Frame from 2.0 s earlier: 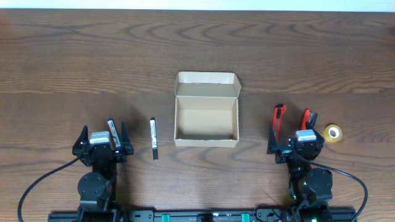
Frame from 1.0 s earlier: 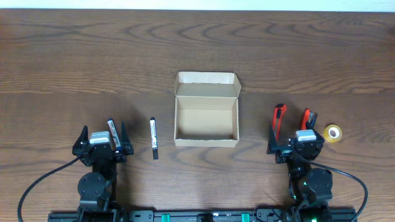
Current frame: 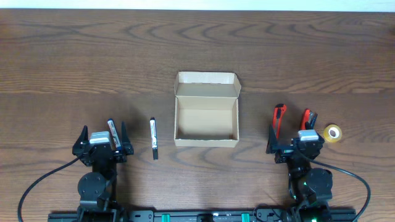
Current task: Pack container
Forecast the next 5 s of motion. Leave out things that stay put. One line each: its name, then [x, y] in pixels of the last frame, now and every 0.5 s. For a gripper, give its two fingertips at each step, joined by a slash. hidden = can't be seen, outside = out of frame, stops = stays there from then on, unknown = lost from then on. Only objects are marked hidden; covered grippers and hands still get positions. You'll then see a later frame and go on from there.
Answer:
red utility knife: [277, 125] [277, 125] [277, 125] [277, 125] [277, 125] [277, 125] [278, 125] [279, 125] [272, 107] [227, 114] [210, 117]
robot's right gripper: [275, 126]/[308, 124] [283, 112]/[314, 116] [275, 109]/[305, 117] [277, 112]/[307, 122] [270, 117]/[298, 127] [266, 120]/[293, 131] [274, 127]/[278, 129] [276, 128]/[276, 128] [271, 112]/[271, 112] [228, 115]/[228, 115] [210, 120]/[210, 119]

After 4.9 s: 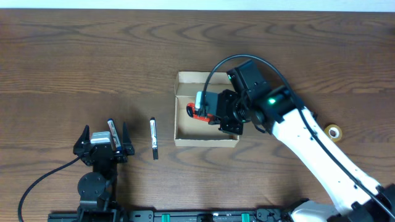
red utility knife: [210, 117] [212, 119] [215, 124] [213, 122] stops
robot's right gripper: [211, 120]/[211, 119] [213, 123]/[213, 122] [217, 125]/[217, 125] [216, 128]/[216, 119] [192, 104]/[194, 92] [215, 69]/[227, 61] [301, 82]/[338, 90] [318, 86]/[348, 106] [296, 107]/[325, 121] [292, 108]/[319, 120] [299, 118]/[302, 120]

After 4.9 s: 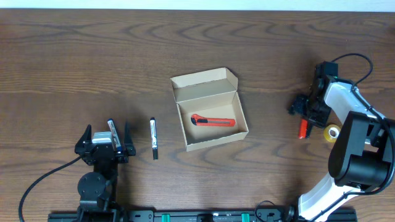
red utility knife: [213, 121] [213, 121] [213, 121] [213, 121] [213, 121] [213, 121] [211, 119] [208, 116] [206, 113] stops
red and black stapler: [307, 124] [286, 117] [265, 110] [248, 108] [234, 116] [220, 123] [208, 126] [197, 126] [188, 126] stops
robot's right gripper: [292, 114]/[310, 123] [300, 118]/[301, 118] [282, 100]/[283, 100] [226, 114]/[226, 113] [213, 112]/[213, 112] [207, 126]/[207, 125] [204, 130]/[203, 122] [217, 90]/[230, 75] [231, 87]/[248, 77] [308, 73]/[329, 86] [318, 113]/[336, 129]

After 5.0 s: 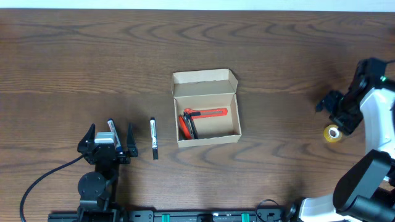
yellow tape roll: [333, 133] [333, 133] [333, 133] [331, 132] [326, 128] [305, 124] [245, 125] [219, 126] [215, 127] stops
robot's right gripper: [318, 113]/[336, 129] [317, 116]/[336, 131] [314, 116]/[333, 130] [311, 118]/[329, 132] [319, 124]/[319, 124] [300, 115]/[300, 115] [236, 116]/[236, 116] [217, 128]/[217, 128] [210, 122]/[210, 122] [210, 132]/[209, 121] [208, 113]/[210, 97]

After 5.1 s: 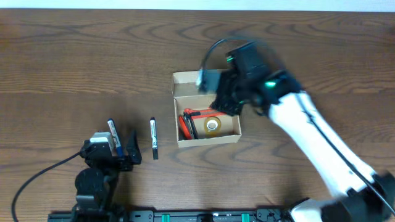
marker with black cap: [154, 138] [154, 138] [154, 138] [154, 138] [154, 138] [154, 138] [154, 138] [153, 138] [153, 137] [178, 99] [201, 112]
robot's left gripper: [102, 133]/[133, 132] [106, 114]/[137, 109] [126, 116]/[155, 115] [139, 134]/[168, 137] [143, 137]/[171, 139] [139, 139]/[167, 140] [138, 140]/[166, 140] [148, 140]/[156, 140] [153, 139]/[154, 139] [178, 100]/[179, 100] [204, 112]/[204, 113]
robot's right gripper: [214, 102]/[223, 80] [288, 70]/[317, 65] [282, 77]/[309, 76] [282, 78]/[309, 76] [281, 82]/[308, 80] [281, 83]/[308, 81] [281, 83]/[308, 82] [281, 83]/[308, 82] [281, 84]/[308, 83] [282, 85]/[307, 83] [287, 79]/[315, 77]

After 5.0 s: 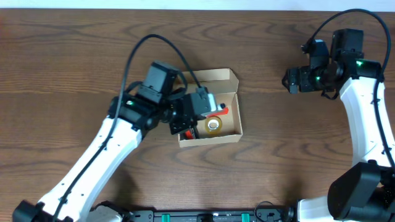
marker with black cap: [201, 112] hidden hidden hidden [206, 130] hidden hidden hidden hidden hidden hidden
marker with blue cap: hidden [116, 138] hidden hidden hidden [116, 138] [116, 138] [116, 138] [116, 138] [120, 137] [133, 124]
robot's left gripper: [204, 112]/[204, 113] [205, 112]/[205, 113] [201, 119]/[201, 120] [199, 115]/[201, 129] [160, 84]/[181, 107] [89, 114]/[120, 108] [102, 137]/[128, 125] [113, 141]/[137, 128] [115, 141]/[131, 133] [123, 138]/[124, 137] [132, 129]/[133, 129]
robot's right gripper: [287, 79]/[315, 77] [301, 79]/[330, 79] [301, 79]/[329, 79] [301, 79]/[329, 79] [300, 80]/[329, 80] [300, 81]/[328, 81] stops

